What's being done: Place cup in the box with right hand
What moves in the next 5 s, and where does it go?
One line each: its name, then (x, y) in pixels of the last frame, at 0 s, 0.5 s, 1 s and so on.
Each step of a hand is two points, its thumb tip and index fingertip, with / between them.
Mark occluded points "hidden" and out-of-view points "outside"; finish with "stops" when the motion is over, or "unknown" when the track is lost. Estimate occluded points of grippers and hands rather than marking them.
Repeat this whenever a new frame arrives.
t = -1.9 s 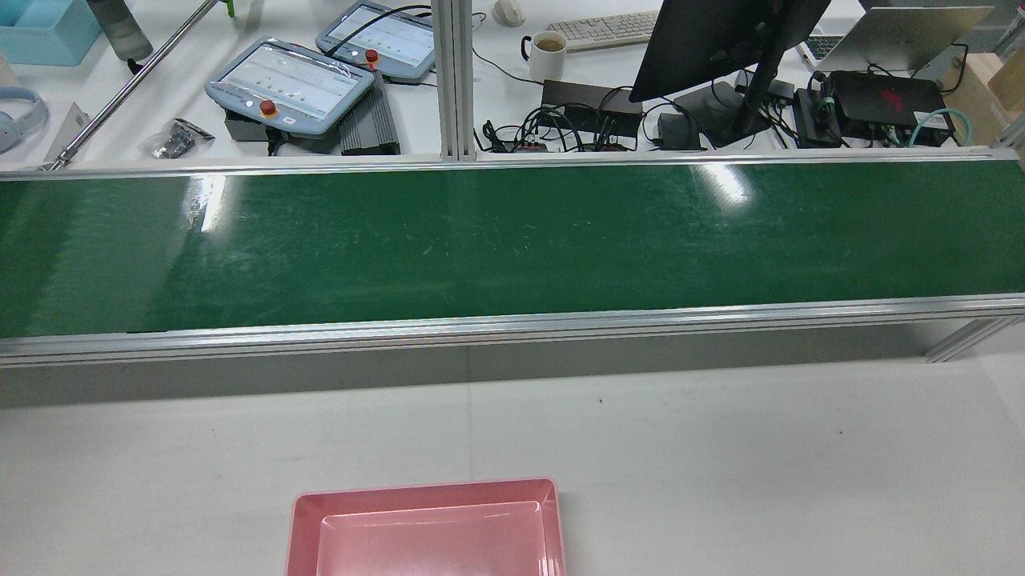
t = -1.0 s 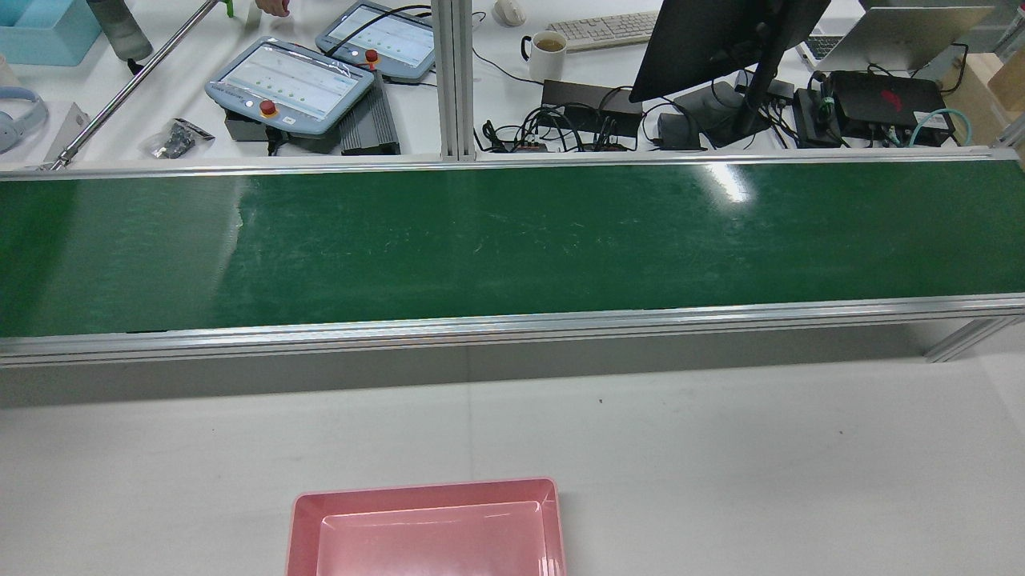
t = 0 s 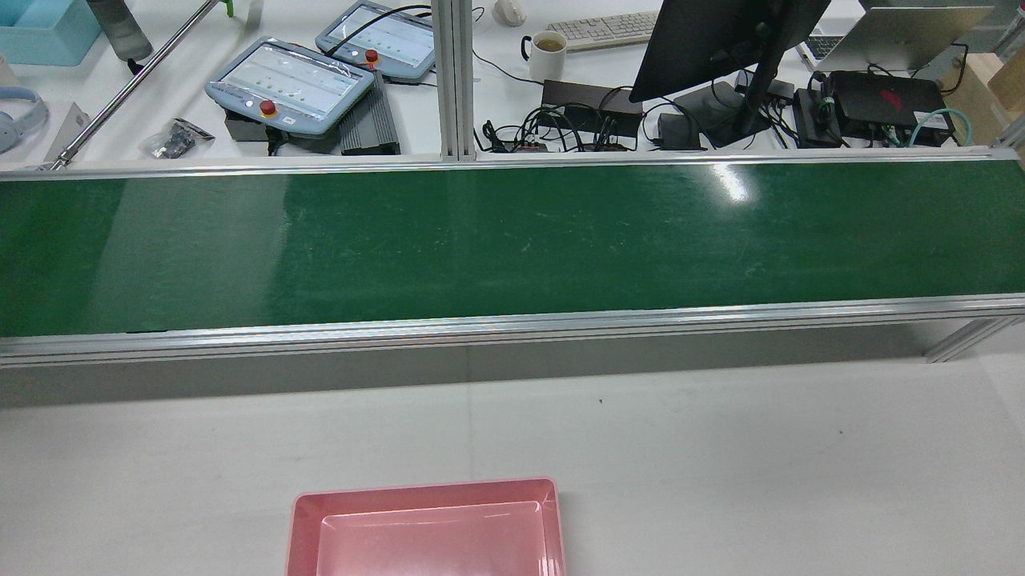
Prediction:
light blue plastic cup: hidden hidden hidden (0, 194) (0, 193) (6, 191) (29, 189) (57, 189) (88, 187) (118, 186) (147, 185)

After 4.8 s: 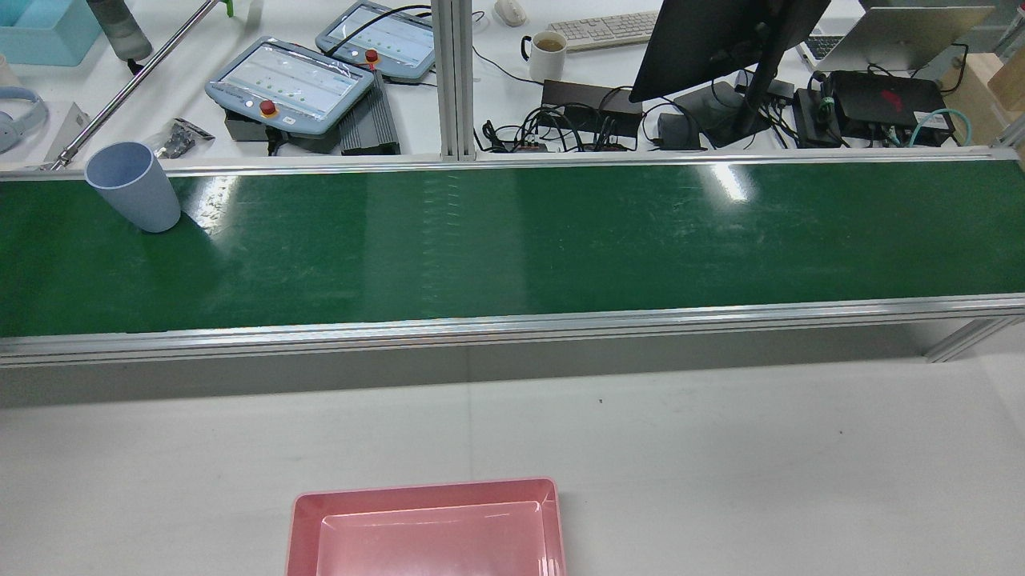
light blue plastic cup: (135, 186) (164, 185) (193, 184) (220, 183) (248, 182) (276, 181) (305, 180) (335, 179) (364, 179) (392, 178) (420, 177)
right robot hand: outside outside outside outside outside outside outside (918, 122)/(855, 61) (874, 120)/(821, 65) (797, 117)/(763, 72) (720, 114)/(704, 79)

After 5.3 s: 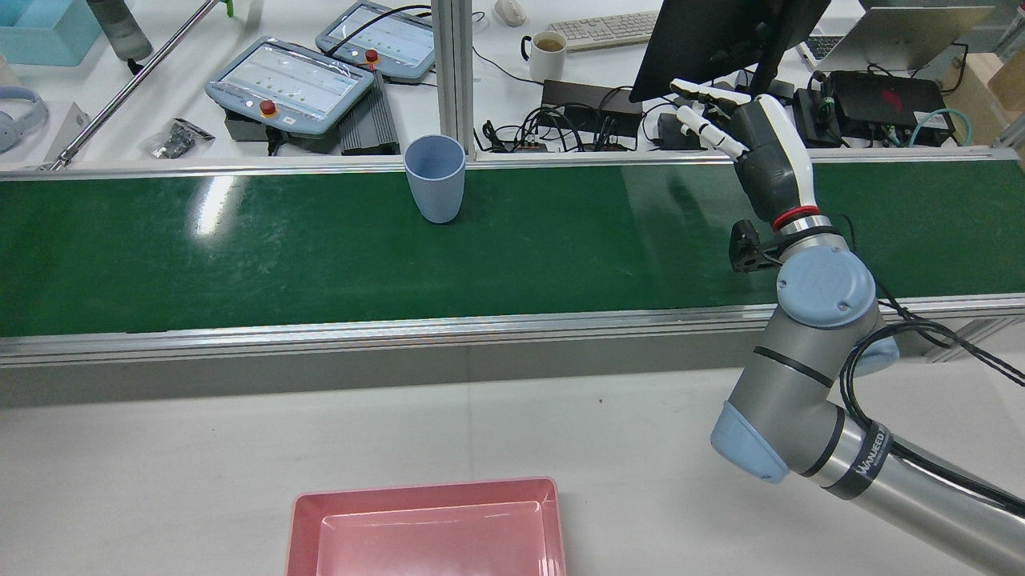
light blue plastic cup: (436, 176) (464, 176) (492, 176) (520, 175) (547, 174) (574, 173) (600, 173) (625, 172) (643, 171) (646, 171) (641, 157)
right robot hand: (679, 112)/(673, 83) (662, 145)/(658, 96) (645, 177)/(643, 108) (627, 195)/(621, 123) (620, 203)/(615, 134) (616, 203)/(611, 137) (615, 203)/(611, 138) (617, 202)/(615, 138) (620, 203)/(621, 139) (616, 200)/(624, 140) (608, 191)/(610, 126)

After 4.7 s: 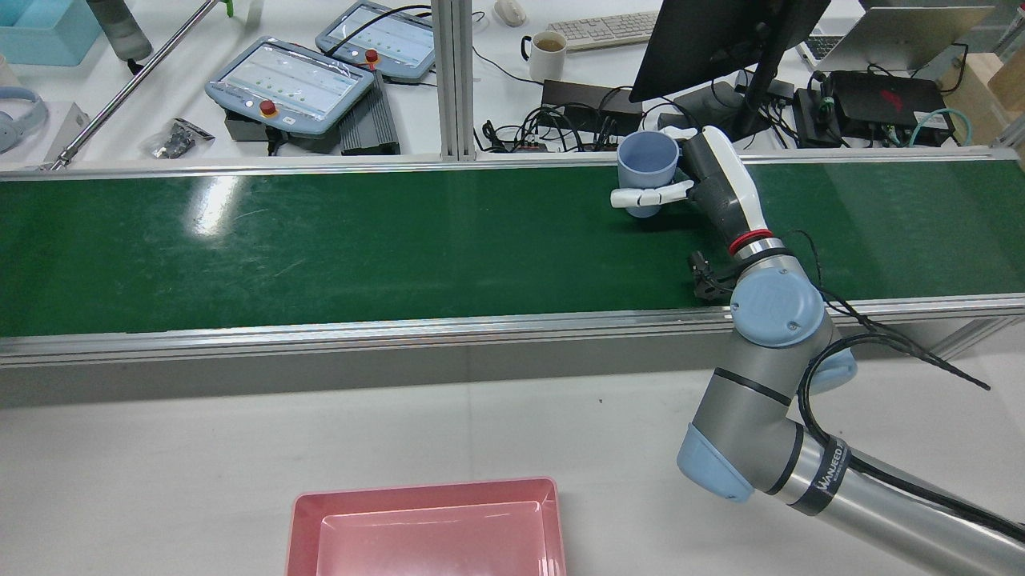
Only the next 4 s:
light blue plastic cup: (645, 171) (639, 150) (597, 193) (500, 376) (458, 490) hidden hidden hidden hidden
right robot hand: (613, 198)/(623, 141) (605, 187)/(603, 118) (563, 242)/(548, 160) (474, 439)/(443, 348) (446, 565)/(403, 480) (471, 546)/(417, 471) (556, 404)/(505, 311) (751, 199)/(707, 131) (911, 150)/(858, 96)

